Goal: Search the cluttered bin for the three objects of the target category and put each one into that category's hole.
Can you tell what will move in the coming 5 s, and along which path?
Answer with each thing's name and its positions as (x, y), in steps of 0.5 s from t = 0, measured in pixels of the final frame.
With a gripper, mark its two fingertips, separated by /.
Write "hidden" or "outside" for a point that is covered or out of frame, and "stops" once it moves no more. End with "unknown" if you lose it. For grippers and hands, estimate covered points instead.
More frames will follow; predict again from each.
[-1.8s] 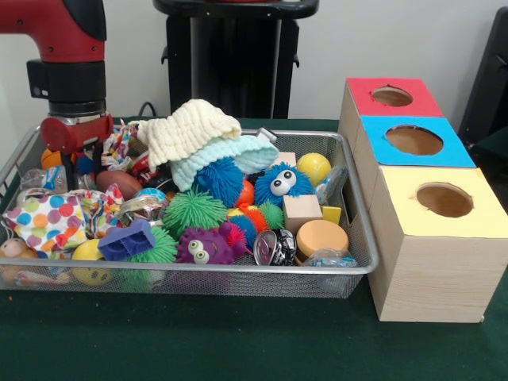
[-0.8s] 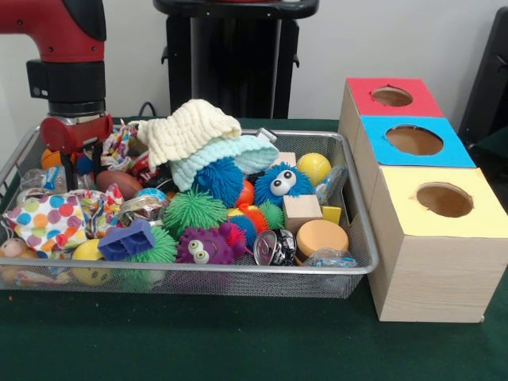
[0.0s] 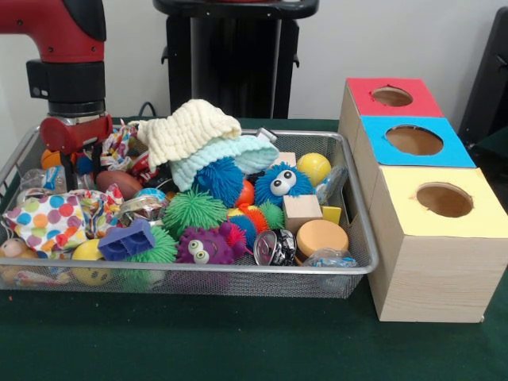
crumpled polka-dot wrapper: (118, 148) (118, 148) (118, 148) (118, 148) (118, 148) (118, 148) (118, 148) (119, 148) (138, 149) stops
gripper: (93, 187)/(77, 196) (93, 187)/(77, 196) (93, 187)/(77, 196) (93, 187)/(77, 196) (93, 187)/(77, 196) (93, 187)/(77, 196) (93, 187)/(77, 196) (97, 188)/(81, 196) (120, 194)/(97, 198) (119, 197)/(94, 200) (118, 193)/(93, 196)

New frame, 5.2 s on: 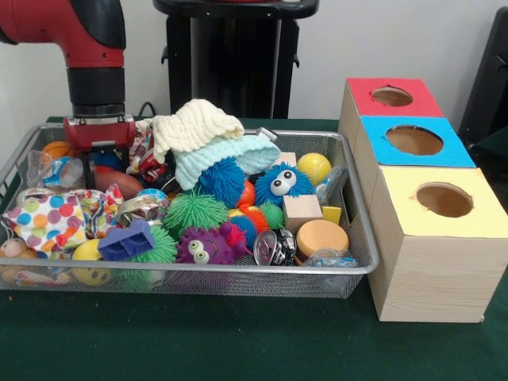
crushed plastic bottle with blue label: (56, 171) (45, 160) (33, 149) (40, 165) stops
gripper: (117, 187)/(91, 190) (105, 152)/(78, 155) (92, 138)/(65, 141) (82, 133)/(56, 135) (78, 132)/(52, 133) (79, 127)/(52, 129) (97, 137)/(71, 140) (147, 128)/(122, 130) (150, 115)/(125, 117) (127, 109)/(103, 111) (120, 109)/(97, 112)

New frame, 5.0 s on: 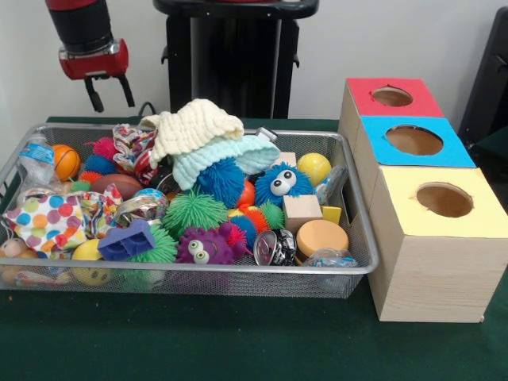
crumpled polka-dot wrapper: (134, 147) (134, 147) (134, 150) (133, 158) (126, 161) (116, 159) stops
gripper: (120, 109)/(97, 112) (111, 120)/(86, 123) (119, 141)/(93, 144) (120, 163)/(93, 165) (108, 177)/(81, 179) (80, 187)/(52, 189) (33, 201)/(2, 202) (9, 206)/outside (2, 209)/outside outside outside

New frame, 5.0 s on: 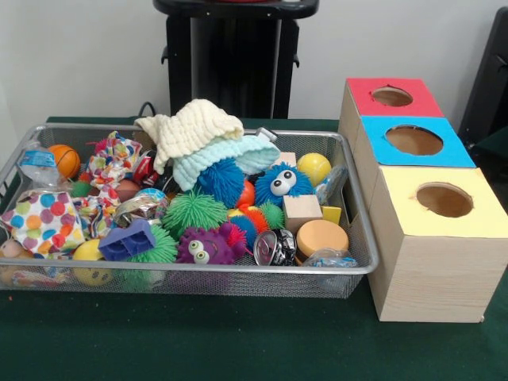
gripper: outside outside outside outside outside outside outside outside outside outside (23, 259)/outside

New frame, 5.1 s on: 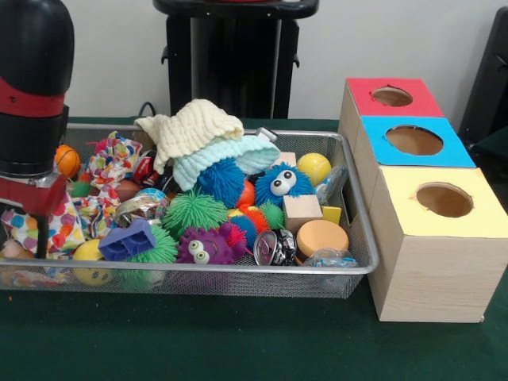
tan toy figure: (14, 258) (16, 261) (16, 261) (15, 261) (12, 257) (7, 250) (5, 248) (5, 248) (6, 250) stops
twisted polka-dot wrapper: (42, 271) (42, 273) (42, 273) (41, 273) (38, 271) (37, 266) stops
gripper: (25, 259)/outside (45, 260)/(14, 252) (44, 259)/(13, 252) (43, 259)/(12, 251) (35, 256)/(5, 248) (18, 250)/outside (18, 250)/outside (18, 251)/outside (19, 254)/outside (19, 260)/outside (20, 260)/outside

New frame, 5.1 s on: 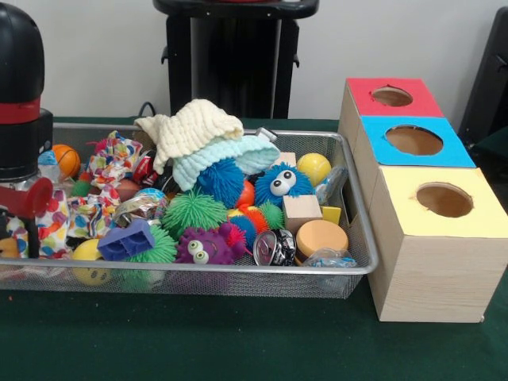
large polka-dot wrapper: (38, 223) (22, 220) (22, 220) (22, 220) (26, 217) (30, 205) (40, 178) (67, 149) (113, 143) (142, 149) (157, 156)
tan toy figure: (6, 254) (1, 252) (1, 252) (1, 252) (1, 248) (3, 236) (10, 206) (36, 176) (82, 170) (111, 175) (129, 180)
twisted polka-dot wrapper: (36, 266) (29, 261) (29, 261) (29, 261) (29, 259) (28, 249) (31, 223) (55, 195) (110, 183) (141, 187) (156, 194)
crumpled polka-dot wrapper: (90, 214) (83, 215) (83, 215) (83, 215) (85, 214) (87, 211) (94, 203) (100, 201) (110, 203) (108, 204) (97, 202)
crushed black and red can: (65, 244) (62, 244) (62, 244) (62, 244) (63, 244) (65, 240) (69, 228) (63, 236) (52, 256) stops
gripper: (20, 260)/outside outside outside outside (1, 250)/(1, 250) (5, 235)/(5, 235) (14, 200)/(14, 200) (40, 175)/(40, 175) (95, 169)/(95, 169) (114, 175)/(114, 175) (156, 181)/(156, 181)

